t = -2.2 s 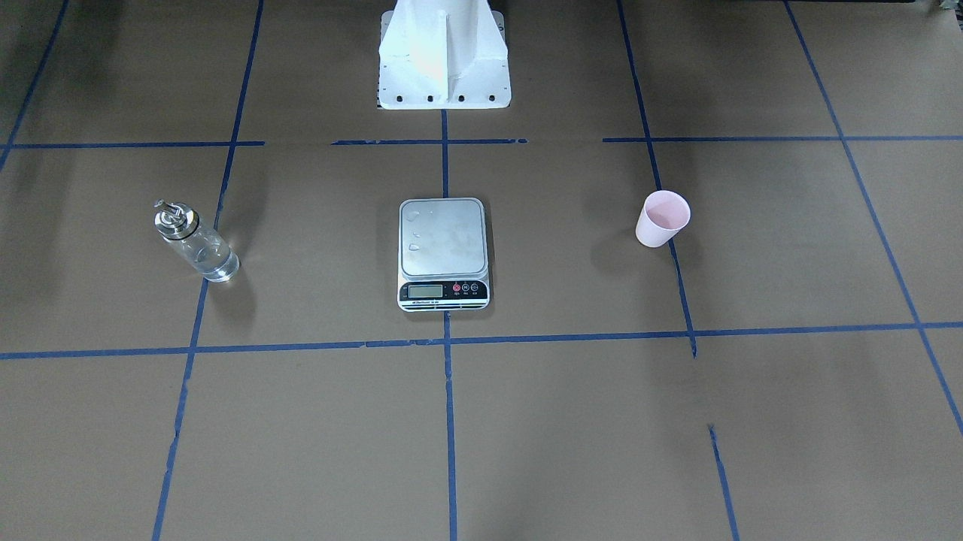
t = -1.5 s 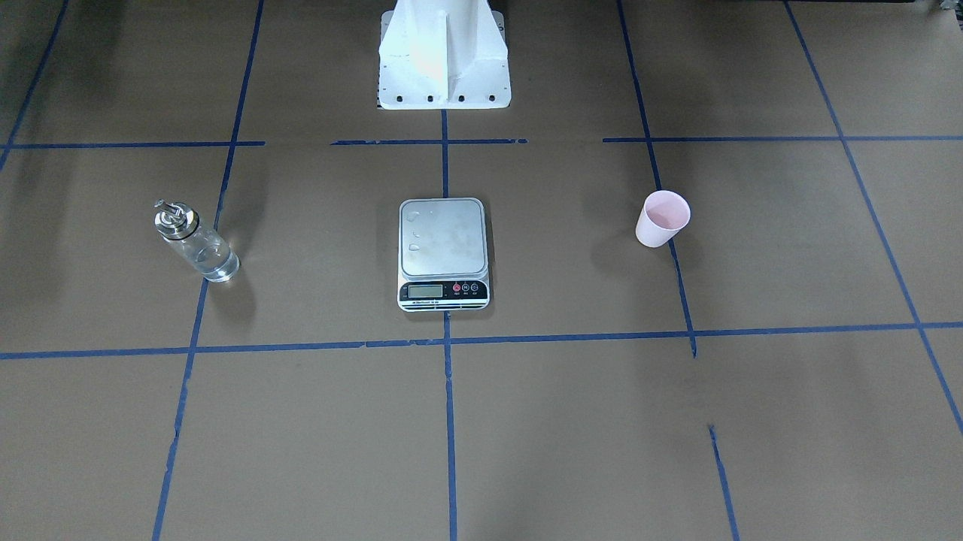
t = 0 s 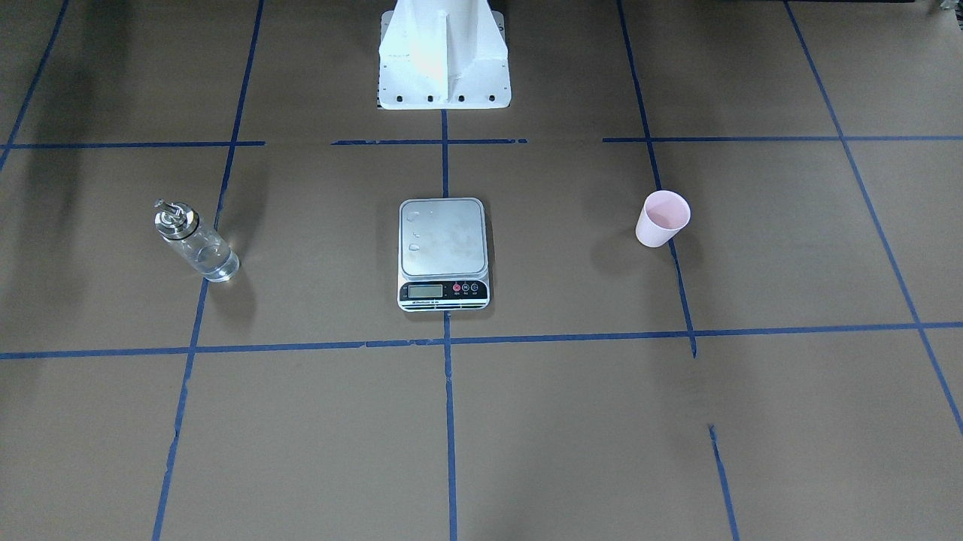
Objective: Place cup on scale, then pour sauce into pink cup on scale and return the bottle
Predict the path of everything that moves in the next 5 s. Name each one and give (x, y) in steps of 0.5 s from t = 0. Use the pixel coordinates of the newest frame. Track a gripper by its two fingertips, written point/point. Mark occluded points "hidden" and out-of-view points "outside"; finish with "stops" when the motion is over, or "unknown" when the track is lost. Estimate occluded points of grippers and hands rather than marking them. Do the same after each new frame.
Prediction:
pink cup: (662, 219) (662, 219) (662, 219) (662, 219) (662, 219) (656, 219) (585, 216) (514, 213) (460, 214) (437, 225) (439, 227)
robot's left gripper: outside (878, 219)/(824, 191) (757, 200)/(720, 190) (712, 208)/(691, 206) (705, 212)/(683, 211) (694, 211)/(675, 211) (678, 205)/(677, 205) (583, 198)/(582, 198) (469, 210)/(467, 211) (459, 216)/(458, 216) (465, 218)/(461, 219)

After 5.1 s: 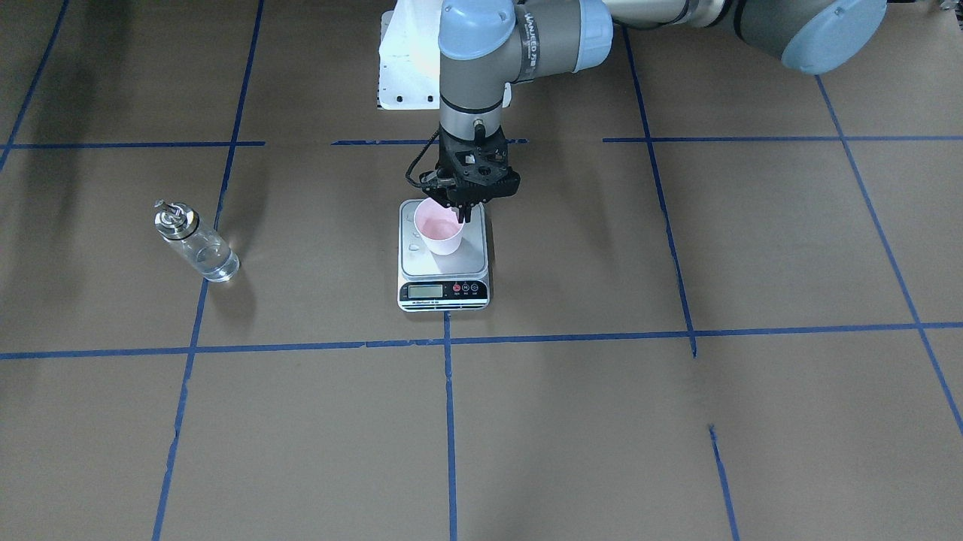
robot's left gripper: (466, 219)/(461, 219) (487, 209)/(448, 211) (594, 179)/(533, 171) (852, 213)/(774, 197) outside outside outside outside outside stops
robot's right gripper: outside outside outside (33, 190)/outside (182, 171)/(125, 181) (227, 179)/(170, 183) (220, 200)/(162, 199) (218, 225)/(161, 224) (217, 231)/(160, 230) (223, 235)/(166, 233) (228, 243)/(171, 241)

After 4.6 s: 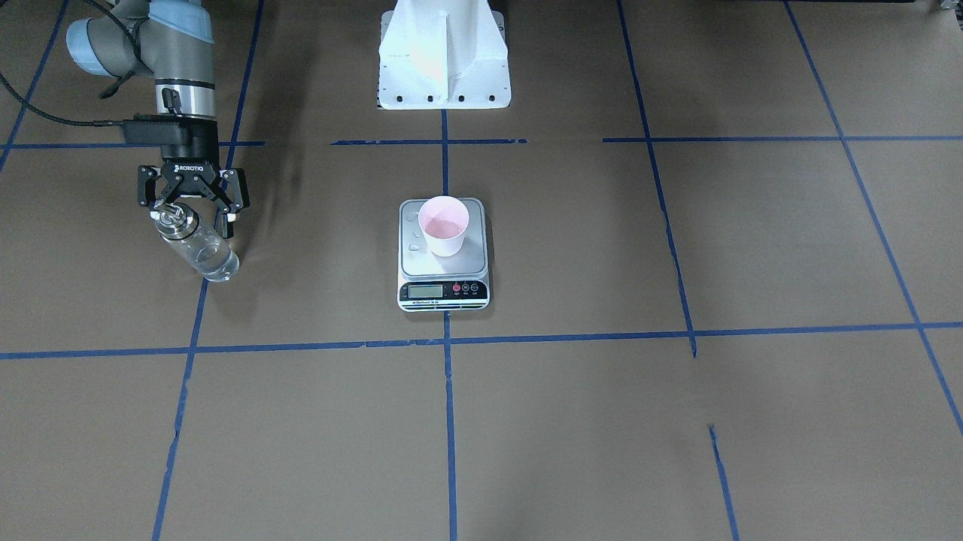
clear glass bottle with metal spout: (199, 243) (199, 243) (199, 243) (197, 240) (199, 236) (209, 235) (257, 239) (288, 239) (312, 237) (329, 235) (328, 232)
robot's right gripper: (227, 237)/(170, 236) (227, 244)/(170, 242) (223, 247)/(167, 244) (214, 251)/(173, 249) (222, 244)/(176, 243) (238, 244)/(188, 245) (277, 251)/(228, 249) (331, 242)/(291, 234) (355, 245)/(330, 233) (352, 245)/(337, 229) (346, 243)/(342, 224)

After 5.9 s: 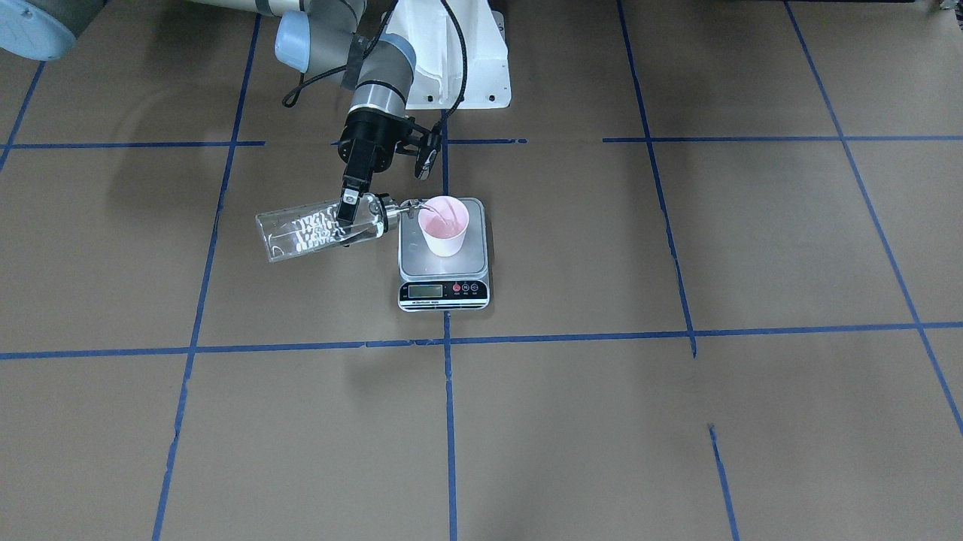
clear glass bottle with metal spout: (327, 227) (325, 227) (326, 227) (327, 227) (330, 227) (344, 229) (348, 230) (328, 229) (307, 229) (282, 231) (252, 235)
robot's right gripper: (341, 243)/(344, 223) (340, 243)/(343, 223) (340, 243)/(342, 223) (340, 243)/(342, 223) (346, 242)/(343, 221) (359, 244)/(338, 230) (377, 235)/(341, 229) (353, 229)/(309, 226) (317, 238)/(273, 239) (255, 241)/(212, 239) (231, 242)/(189, 240)

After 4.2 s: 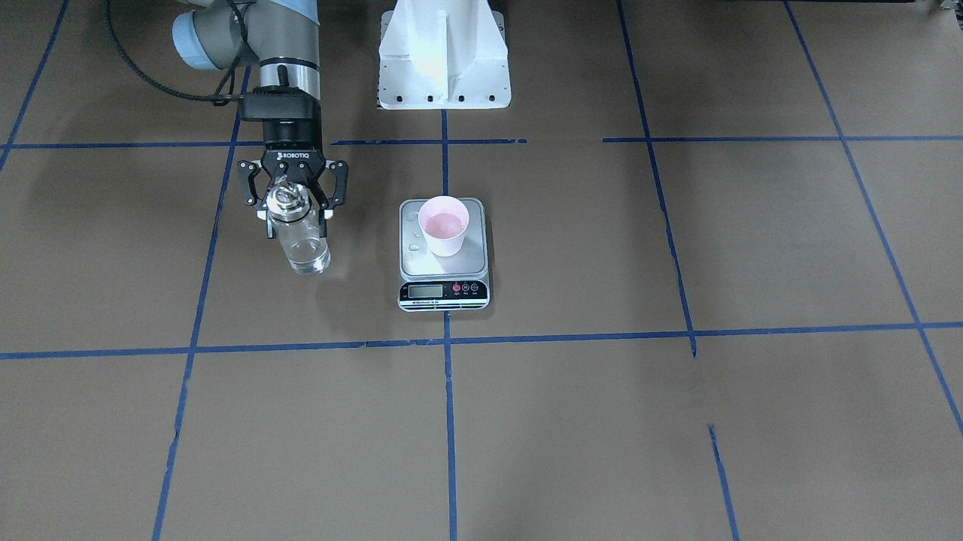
clear glass bottle with metal spout: (298, 228) (268, 232) (238, 236) (208, 240) stops
robot's right gripper: (291, 243)/(249, 243) (237, 240)/(195, 238) (228, 244)/(187, 242) (226, 248)/(184, 245) (225, 249)/(184, 246) (225, 249)/(184, 246) (235, 244)/(176, 240) (234, 246)/(176, 242) (248, 234)/(192, 231) (228, 203)/(171, 202) (188, 179)/(128, 181)

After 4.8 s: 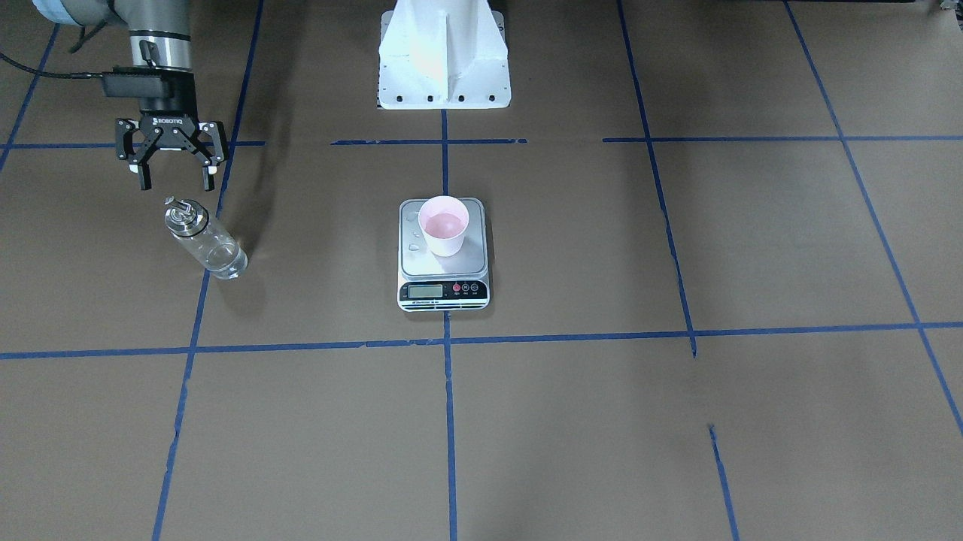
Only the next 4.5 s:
robot's right gripper: (205, 188)/(147, 188) (153, 188)/(90, 191) outside outside outside outside outside outside outside outside

